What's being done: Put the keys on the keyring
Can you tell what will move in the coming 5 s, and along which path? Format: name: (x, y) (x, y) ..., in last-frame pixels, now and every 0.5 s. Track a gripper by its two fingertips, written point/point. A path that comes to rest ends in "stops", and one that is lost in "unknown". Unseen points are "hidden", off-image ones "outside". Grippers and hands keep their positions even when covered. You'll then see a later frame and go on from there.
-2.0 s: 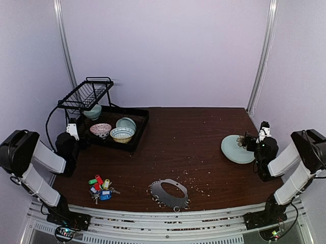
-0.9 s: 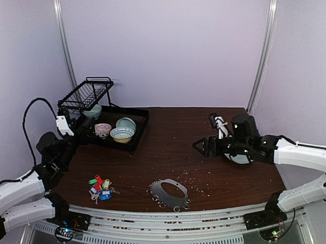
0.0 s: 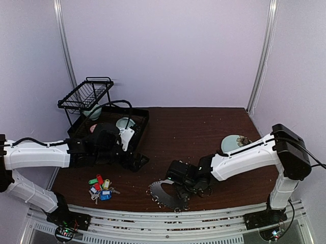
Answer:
metal keyring holder plate: (170, 194) (181, 168) (184, 163) (185, 163) (186, 168) (192, 178) (194, 180) stops
key with red tag: (99, 180) (99, 180) (99, 180) (99, 180) (99, 180) (99, 180) (100, 180) (100, 181) (102, 178) (105, 173) (107, 168)
left gripper: (148, 159)/(148, 161) (147, 156)/(146, 158) (143, 159)/(142, 162) (139, 159)/(138, 162) (138, 162)/(137, 164) (132, 170)/(129, 174) (120, 175)/(116, 179) (107, 177)/(103, 181) (105, 174)/(102, 177) (108, 168)/(106, 171) (111, 162)/(110, 165)
right gripper: (179, 196)/(185, 200) (179, 166)/(185, 167) (171, 160)/(176, 164) (169, 158)/(173, 161) (172, 170)/(176, 173) (179, 169)/(183, 172) (182, 167)/(187, 170) (184, 166)/(188, 169) (184, 165)/(188, 167) (183, 164)/(187, 166) (182, 163)/(186, 165)

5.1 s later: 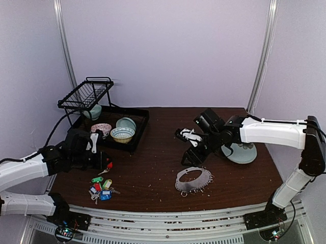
key with red tag: (107, 168) (148, 150) (170, 166) (186, 180) (186, 180) (187, 181) (187, 184) (179, 169) (166, 155) (159, 151) (157, 152)
left gripper: (111, 161)/(110, 164) (151, 141)/(150, 143) (145, 140)/(144, 144) (138, 142)/(136, 146) (138, 147)/(137, 150) (138, 149)/(137, 151) (137, 150)/(136, 152) (139, 149)/(138, 151) (154, 152)/(154, 154) (154, 147)/(154, 149) (155, 148)/(155, 150)
right gripper: (182, 163)/(186, 165) (171, 141)/(168, 151) (177, 151)/(178, 157) (183, 163)/(188, 166) (179, 177)/(185, 179) (179, 179)/(183, 181) (180, 182)/(183, 183) (175, 162)/(176, 164) (162, 145)/(162, 147) (156, 139)/(157, 141) (155, 139)/(155, 142)

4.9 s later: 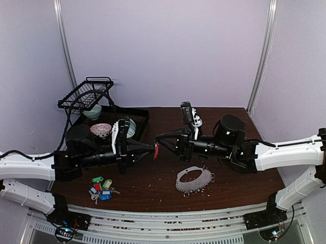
key with red tag: (156, 151) (157, 154) (157, 157) (156, 157) (156, 158) (156, 158) (157, 157) (158, 159) (157, 158) stops
right gripper: (155, 138)/(156, 140) (154, 142)/(154, 145) (154, 143)/(154, 145) (153, 144)/(154, 147) (153, 145)/(154, 147) (153, 145)/(154, 147) (154, 145)/(154, 147) (154, 145)/(154, 147) (154, 145)/(154, 147) (154, 144)/(154, 147) (155, 141)/(155, 147)

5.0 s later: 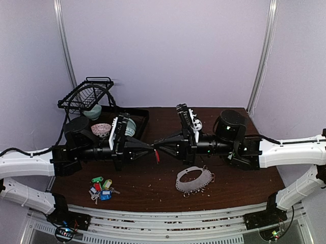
metal keyring holder plate: (194, 180) (194, 180) (194, 180) (194, 180) (194, 180) (194, 180) (194, 180) (194, 180) (194, 180) (187, 183) (171, 189)
key with red tag: (157, 156) (156, 160) (156, 154) (155, 149) (158, 145) (167, 142) (166, 151) (201, 148) (212, 172) (204, 174) (191, 169)
left gripper: (154, 148)/(154, 149) (154, 153)/(154, 154) (154, 150)/(154, 151) (154, 146)/(154, 148) (152, 142)/(152, 147) (146, 138)/(148, 149) (148, 141)/(151, 153) (151, 152)/(150, 154) (149, 157)/(149, 159) (145, 155)/(145, 157) (148, 161)/(148, 163)
right gripper: (154, 142)/(154, 146) (167, 135)/(166, 147) (163, 138)/(162, 146) (158, 140)/(158, 145) (158, 141)/(158, 144) (166, 139)/(167, 142) (165, 139)/(166, 141) (202, 141)/(203, 144) (211, 168)/(214, 169) (201, 172)/(204, 173) (191, 166)/(193, 168)

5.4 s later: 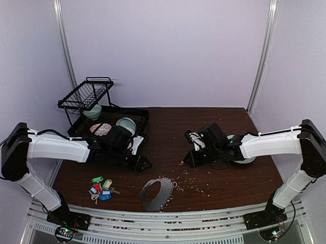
metal keyring holder plate: (157, 195) (157, 195) (157, 195) (157, 195) (159, 190) (174, 164) (169, 170) (166, 177) (178, 184) (171, 173) (170, 163)
key with red tag: (182, 164) (186, 166) (191, 168) (194, 170) (194, 169) (193, 160) (193, 170) (191, 177) (187, 164) (189, 164) (192, 169)
left gripper: (152, 165)/(151, 167) (156, 170)/(154, 172) (160, 174)/(157, 176) (163, 178)/(160, 179) (165, 175)/(163, 176) (174, 159)/(173, 161) (173, 160)/(173, 162) (173, 162)/(173, 164) (178, 169)/(177, 171) (175, 158)/(175, 160) (167, 148)/(167, 150)
right gripper: (183, 161)/(184, 163) (188, 162)/(189, 164) (193, 163)/(194, 165) (196, 164)/(197, 166) (196, 163)/(197, 165) (195, 153)/(196, 155) (195, 163)/(195, 165) (193, 170)/(194, 172) (189, 157)/(189, 159) (190, 157)/(191, 159) (193, 163)/(194, 165)

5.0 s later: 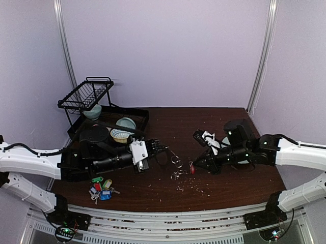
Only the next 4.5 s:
metal keyring holder plate: (170, 163) (166, 172) (165, 173) (171, 168) (168, 174) (171, 169) (169, 167) (167, 166) (168, 167) (169, 164)
key with red tag: (192, 168) (199, 187) stops
left gripper: (167, 147)/(167, 149) (167, 150)/(167, 152) (168, 154)/(168, 156) (170, 155)/(170, 157) (170, 155)/(170, 157) (169, 155)/(169, 157) (169, 155)/(169, 157) (168, 155)/(168, 157) (166, 153)/(166, 158) (165, 151)/(166, 160)
right gripper: (193, 163)/(194, 165) (196, 179)/(198, 182) (193, 145)/(190, 152) (176, 150)/(176, 159) (172, 150)/(172, 157) (171, 149)/(170, 156) (169, 151)/(169, 157) (167, 154)/(167, 157) (166, 154)/(166, 157) (168, 150)/(169, 152)

